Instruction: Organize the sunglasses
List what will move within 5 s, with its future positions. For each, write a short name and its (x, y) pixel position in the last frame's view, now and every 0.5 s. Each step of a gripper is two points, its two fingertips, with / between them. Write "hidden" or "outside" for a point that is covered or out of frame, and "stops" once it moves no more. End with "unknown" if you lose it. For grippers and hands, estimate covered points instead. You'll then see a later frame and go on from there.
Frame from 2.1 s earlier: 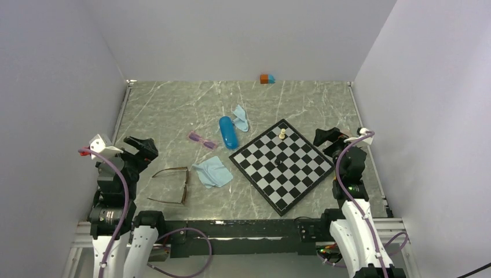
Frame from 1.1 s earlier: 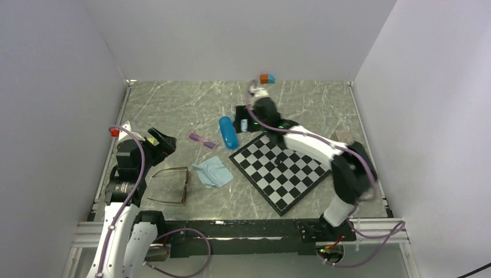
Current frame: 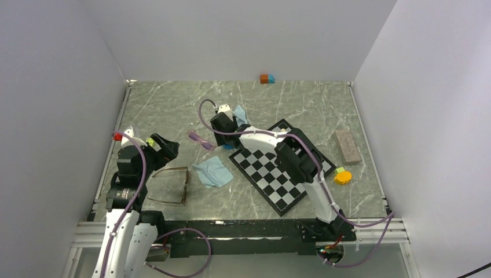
blue glasses case: (229, 133) (228, 123) (222, 137) (222, 143) (221, 143) (220, 145) stops
robot's left gripper: (160, 154)/(177, 143) (189, 138)/(201, 140) (213, 135)/(220, 148) (216, 133)/(222, 147) (222, 139)/(223, 146) (220, 139)/(223, 145) (220, 142)/(224, 148) (221, 140)/(225, 146) (221, 145)/(223, 153) (208, 140)/(219, 152) (208, 140)/(214, 143)
robot's right gripper: (222, 139)/(232, 135) (225, 128)/(234, 123) (222, 148)/(226, 140) (222, 156)/(223, 147) (221, 158)/(222, 149) (221, 156)/(224, 147) (223, 159)/(226, 150) (223, 158)/(225, 149) (226, 162)/(226, 153) (230, 154)/(234, 147) (229, 157)/(232, 149)

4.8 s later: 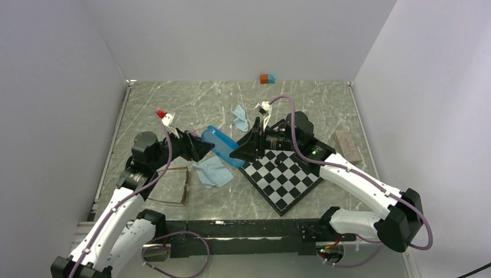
blue glasses case: (223, 147) (224, 147) (227, 147) (226, 176) (222, 180) (222, 180) (220, 173) (214, 166) (213, 157) (224, 146) (231, 138)
robot's left gripper: (202, 139)/(213, 144) (208, 139)/(215, 142) (198, 139)/(211, 145) (204, 144)/(212, 148) (202, 149)/(215, 153) (208, 169)/(220, 170) (212, 172)/(216, 172) (199, 163)/(203, 162) (199, 161)/(203, 159) (190, 164)/(207, 156) (182, 181)/(200, 171)
robot's right gripper: (230, 154)/(233, 146) (228, 153)/(230, 148) (232, 150)/(236, 144) (235, 154)/(235, 152) (237, 150)/(238, 150) (245, 164)/(255, 162) (243, 165)/(254, 165) (222, 158)/(232, 158) (220, 157)/(221, 157) (226, 123)/(226, 123) (231, 121)/(231, 121)

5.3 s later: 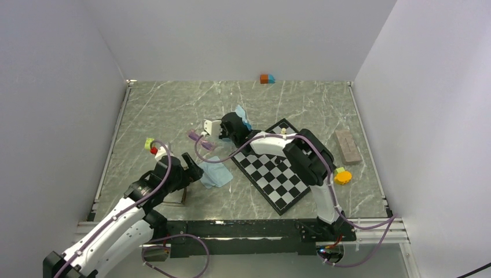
blue glasses case: (234, 136) hidden hidden (213, 144) (216, 154) (221, 152) (229, 141) (230, 134) (227, 135) stops
robot's left gripper: (184, 180)/(202, 170) (198, 158)/(212, 148) (199, 151)/(212, 142) (196, 158)/(210, 149) (198, 159)/(212, 153) (201, 164)/(214, 161) (197, 175)/(211, 172) (193, 180)/(209, 174) (193, 180)/(209, 173) (192, 179)/(208, 172) (189, 179)/(206, 171)
robot's right gripper: (232, 120)/(232, 120) (220, 124)/(220, 124) (218, 134)/(218, 133) (219, 134)/(220, 133) (220, 152)/(220, 152) (229, 142)/(229, 142) (236, 117)/(236, 117) (229, 120)/(228, 119) (223, 122)/(223, 121) (223, 127)/(222, 125) (225, 133)/(222, 120)

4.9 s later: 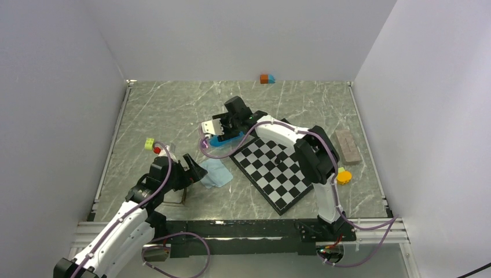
light blue cleaning cloth: (213, 172) (213, 172) (213, 172) (213, 172) (213, 172) (214, 169) (217, 174) (222, 183) stops
robot's left gripper: (190, 179)/(206, 171) (183, 184)/(199, 173) (186, 184)/(201, 173) (195, 187)/(205, 180) (207, 179)/(207, 179) (204, 171)/(204, 171) (205, 163)/(205, 163) (193, 197)/(208, 192) (194, 186)/(208, 181) (201, 176)/(207, 174) (206, 174)/(207, 173)
robot's right gripper: (225, 133)/(222, 121) (221, 117)/(236, 98) (220, 162)/(237, 156) (225, 174)/(235, 171) (226, 177)/(228, 176) (223, 172)/(223, 172) (222, 162)/(222, 162) (236, 200)/(248, 195) (231, 179)/(243, 173) (230, 169)/(238, 165) (227, 170)/(235, 167)

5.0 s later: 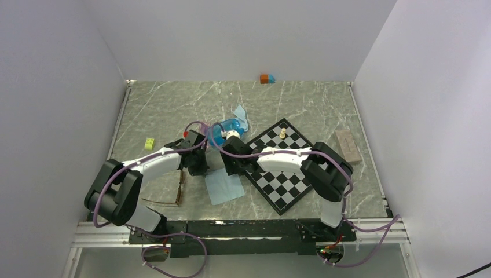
robot's left gripper: (207, 173)/(207, 173) (202, 175)/(202, 175) (202, 174)/(202, 174) (202, 174)/(202, 174) (205, 173)/(205, 173) (209, 186)/(209, 186) (214, 195)/(214, 195) (216, 197)/(216, 197) (212, 199)/(220, 200) (201, 200)/(215, 198) (204, 199)/(213, 197)
robot's right gripper: (227, 170)/(235, 167) (226, 169)/(234, 166) (223, 165)/(228, 162) (224, 165)/(224, 165) (224, 162)/(224, 162) (230, 175)/(230, 175) (232, 180)/(232, 180) (235, 184)/(235, 184) (237, 189)/(239, 187) (234, 189)/(241, 183) (232, 187)/(238, 183)

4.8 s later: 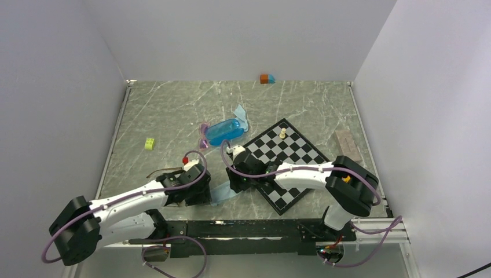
robot's left gripper: (199, 201)/(211, 199) (203, 198)/(210, 196) (202, 198)/(208, 197) (218, 195)/(222, 194) (213, 197)/(219, 196) (203, 200)/(211, 198) (207, 200)/(215, 198) (211, 197)/(211, 197) stops

